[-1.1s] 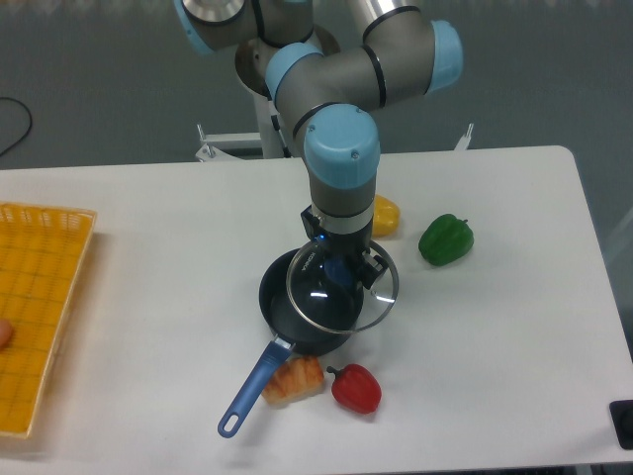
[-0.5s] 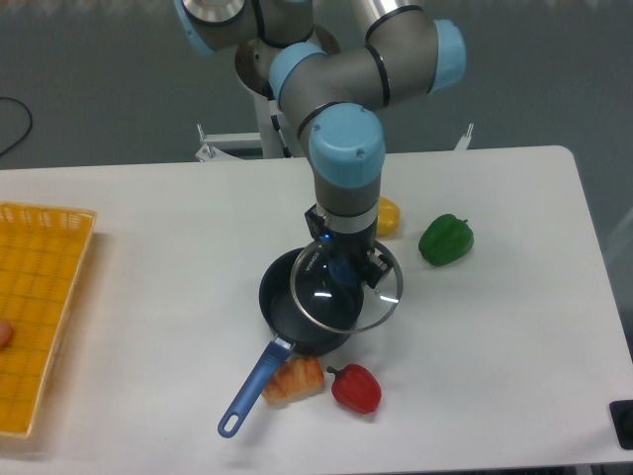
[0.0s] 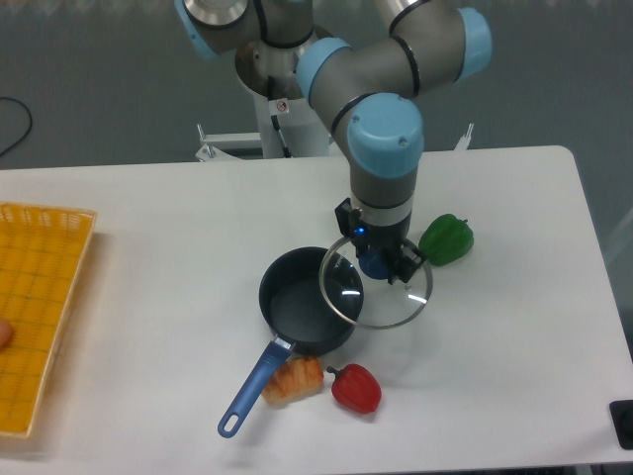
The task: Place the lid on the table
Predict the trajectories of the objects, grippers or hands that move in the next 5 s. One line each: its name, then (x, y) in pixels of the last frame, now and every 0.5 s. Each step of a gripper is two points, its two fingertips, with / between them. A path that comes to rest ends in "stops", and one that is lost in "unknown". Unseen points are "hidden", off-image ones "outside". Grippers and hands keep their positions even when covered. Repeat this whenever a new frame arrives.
glass lid with blue knob: (376, 281) (399, 280) (417, 293) (429, 307) (434, 314) (432, 320) (430, 324) (430, 326) stops
gripper: (387, 274)/(368, 260) (408, 274)/(389, 260) (429, 289)/(410, 275) (440, 303)/(421, 289) (446, 310)/(427, 296) (443, 316)/(425, 302) (440, 321)/(422, 307) (439, 324)/(421, 309) stops

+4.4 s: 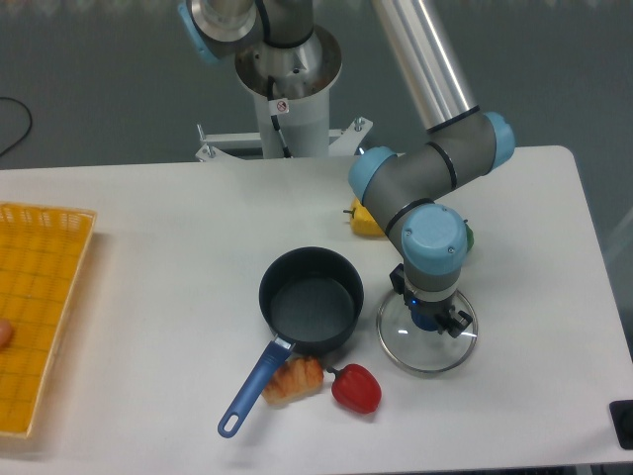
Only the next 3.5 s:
gripper: (437, 326)/(419, 312) (436, 327)/(418, 312) (436, 327)/(418, 313) (436, 329)/(416, 312) (439, 329)/(415, 309) (442, 332)/(412, 307) (447, 335)/(407, 302) (462, 321)/(416, 288)

